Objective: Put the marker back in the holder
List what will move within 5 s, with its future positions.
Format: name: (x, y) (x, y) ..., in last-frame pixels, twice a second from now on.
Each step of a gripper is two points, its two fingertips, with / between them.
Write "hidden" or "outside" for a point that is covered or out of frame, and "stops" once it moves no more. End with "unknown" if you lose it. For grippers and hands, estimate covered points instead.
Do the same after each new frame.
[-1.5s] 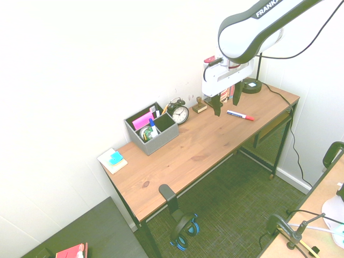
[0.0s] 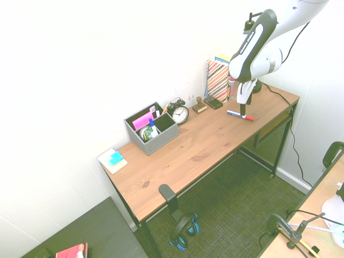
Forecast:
white marker with red cap: (240, 116) (240, 116) (240, 116) (239, 116) (223, 117) (207, 118) (190, 120) (167, 121) (166, 124) (167, 128) (167, 130)
robot gripper: (243, 116)/(249, 105) (245, 120)/(250, 110) (247, 120)/(251, 114) (248, 121)/(250, 117) (229, 122)/(233, 118) (211, 123)/(215, 119) (191, 124)/(196, 121) (164, 124)/(169, 123) (162, 123)/(167, 124) (160, 121)/(167, 122) (162, 106)/(175, 106)

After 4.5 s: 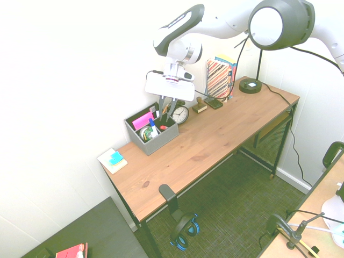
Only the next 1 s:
robot gripper: (160, 121)/(167, 121) (163, 103)/(177, 103) (186, 60)/(210, 53)

